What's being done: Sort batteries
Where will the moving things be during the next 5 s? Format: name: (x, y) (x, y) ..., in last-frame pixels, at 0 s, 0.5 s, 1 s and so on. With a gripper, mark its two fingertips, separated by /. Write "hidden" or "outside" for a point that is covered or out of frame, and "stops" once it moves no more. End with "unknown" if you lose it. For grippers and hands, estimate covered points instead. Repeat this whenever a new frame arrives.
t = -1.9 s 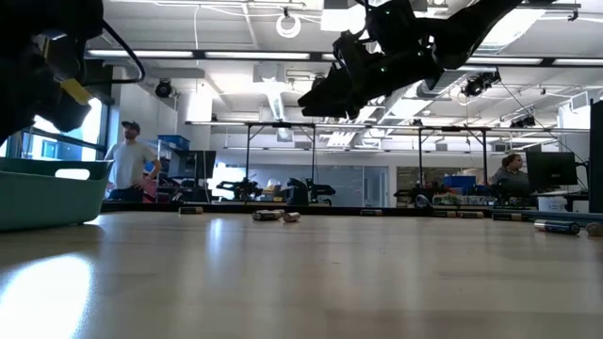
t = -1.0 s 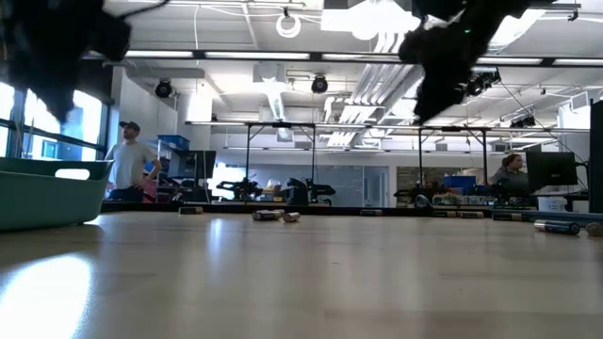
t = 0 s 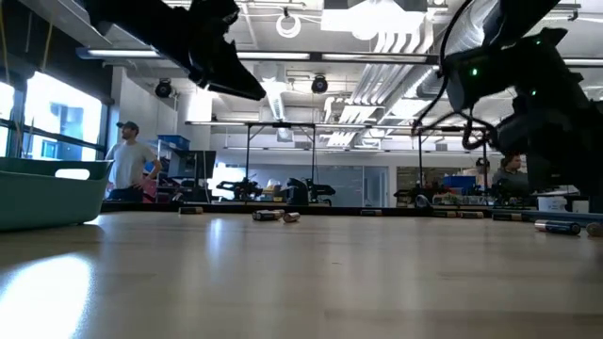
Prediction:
silver and black battery: (557, 227) (550, 226) (533, 225) (501, 222) (484, 220) (485, 220) (484, 220) (432, 187) (367, 146) (302, 104) (287, 91)
black and copper battery: (597, 229) (581, 229) (546, 228) (482, 225) (428, 224) (389, 224) (357, 223) (342, 223) (330, 223) (318, 223) (316, 223)
robot's left gripper: (261, 97)/(265, 95) (263, 104)/(266, 105) (263, 103)/(266, 104) (263, 103)/(266, 104) (263, 104)/(266, 104) (263, 104)/(267, 103) (261, 108)/(264, 107) (261, 108)/(264, 107) (257, 121)/(263, 116) (270, 90)/(273, 82) (285, 79)/(290, 69)
robot's right gripper: outside outside (532, 223)/(540, 219) (514, 218)/(509, 209) (487, 228)/(478, 219) (458, 214)/(458, 208) (486, 224)/(497, 219) (477, 229)/(478, 228) (349, 172)/(350, 173) (290, 111)/(291, 111) (281, 88)/(281, 89)

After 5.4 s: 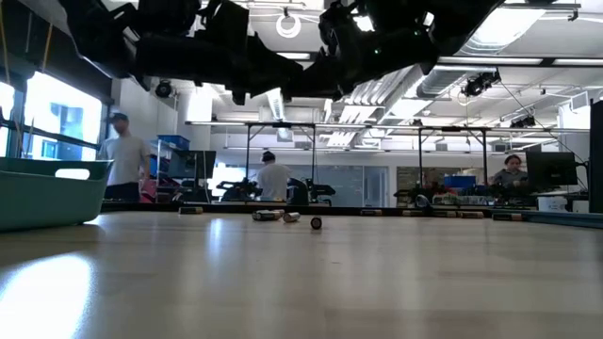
silver and black battery: (285, 87) (285, 85) (284, 78) (279, 88) (219, 109) hidden hidden hidden hidden hidden hidden
robot's left gripper: (300, 77)/(303, 70) (298, 75)/(299, 71) (287, 73)/(290, 64) (288, 70)/(289, 68) (249, 104)/(249, 103) (60, 124)/(61, 123) outside outside (61, 105)/(64, 100) (184, 46)/(189, 43) (236, 86)/(242, 85)
robot's right gripper: (281, 90)/(282, 91) (281, 89)/(281, 90) (278, 80)/(278, 81) (279, 82)/(279, 84) (295, 117)/(299, 124) (294, 114)/(296, 119) (301, 120)/(298, 125) (320, 145)/(319, 146) (317, 153)/(319, 151) (315, 150)/(317, 149) (311, 144)/(313, 145)

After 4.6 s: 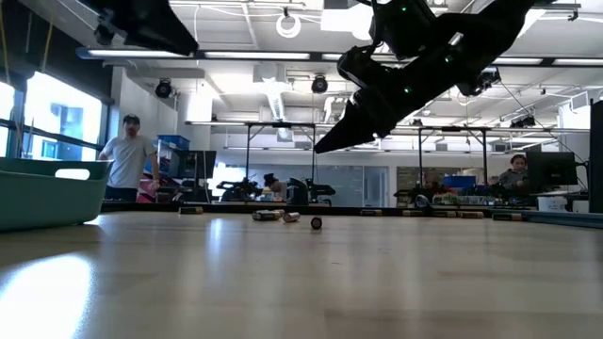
robot's left gripper: (192, 51)/(197, 48) (242, 99)/(248, 98) (248, 137)/(256, 136) (249, 135)/(257, 134) (256, 128)/(263, 127) stops
robot's right gripper: (315, 150)/(317, 149) (311, 143)/(313, 144) (369, 163)/(376, 160) (438, 185)/(442, 189) outside outside outside outside outside outside outside

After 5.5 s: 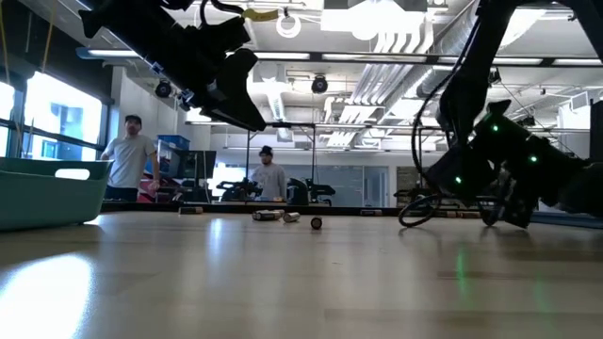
slim grey battery: hidden (437, 183) (346, 116) (279, 68) (277, 73) (276, 76) (185, 91) (58, 110) hidden hidden hidden
robot's left gripper: (258, 127)/(264, 127) (248, 136)/(256, 136) (267, 108)/(275, 97) (278, 85)/(285, 75) (280, 80)/(283, 75) (277, 82)/(278, 81) (225, 86)/(225, 85) (33, 107)/(34, 105) outside outside (165, 59)/(173, 51)
robot's right gripper: outside (403, 176)/(403, 176) (320, 76)/(320, 78) (281, 65)/(281, 67) (280, 67)/(280, 69) (282, 72)/(280, 82) (283, 51)/(283, 67) (287, 72)/(288, 86) (286, 75)/(287, 89) (298, 123)/(299, 136) (331, 166)/(311, 160)

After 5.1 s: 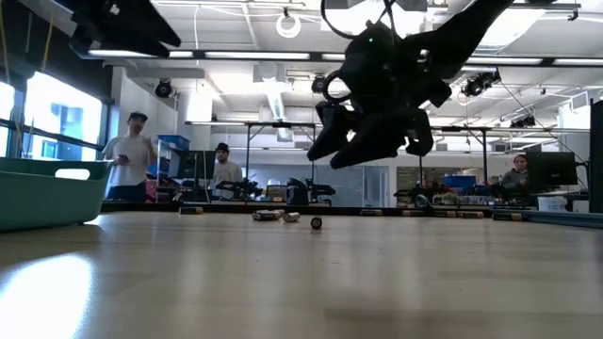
black and copper battery: (316, 223) (316, 223) (327, 223) (312, 155) (285, 47) (283, 32) (280, 16) (256, 63) (82, 95) (10, 156) hidden
robot's left gripper: (171, 53)/(180, 45) (193, 66)/(204, 60) (195, 69)/(206, 63) (193, 79)/(204, 73) (249, 85)/(262, 68) (290, 25)/(296, 6) (293, 26)/(295, 21) (273, 77)/(275, 75) (77, 118)/(78, 116) outside outside
robot's right gripper: (331, 165)/(310, 158) (324, 211)/(301, 205) (328, 234)/(318, 232) (282, 165)/(281, 166) (276, 12)/(275, 15) outside outside outside/(275, 14) (294, 10)/(278, 32) (273, 95)/(268, 114) (299, 191)/(308, 196)

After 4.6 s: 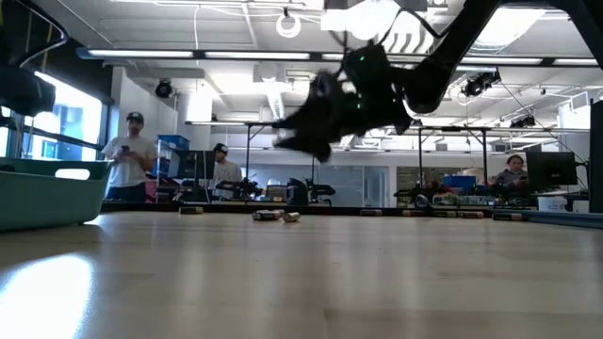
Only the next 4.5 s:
copper-topped battery: (291, 218) (291, 218) (291, 218) (293, 218) (304, 219) (293, 166) (276, 98) (262, 42) (260, 31) (251, 41)
robot's left gripper: outside outside (27, 139)/(41, 123) (152, 52)/(159, 33) (183, 45)/(196, 35) (210, 95)/(222, 87) (227, 90)/(236, 72) (255, 30)/(257, 8) (258, 21)/(259, 11) (258, 16)/(258, 16)
robot's right gripper: (273, 131)/(275, 147) (300, 192)/(308, 196) (290, 195)/(289, 192) (304, 220)/(295, 213) (305, 225)/(301, 224) (268, 207)/(268, 207) (263, 103)/(263, 105) (257, 29)/(256, 32) (256, 20)/(255, 23) (254, 33)/(252, 40)

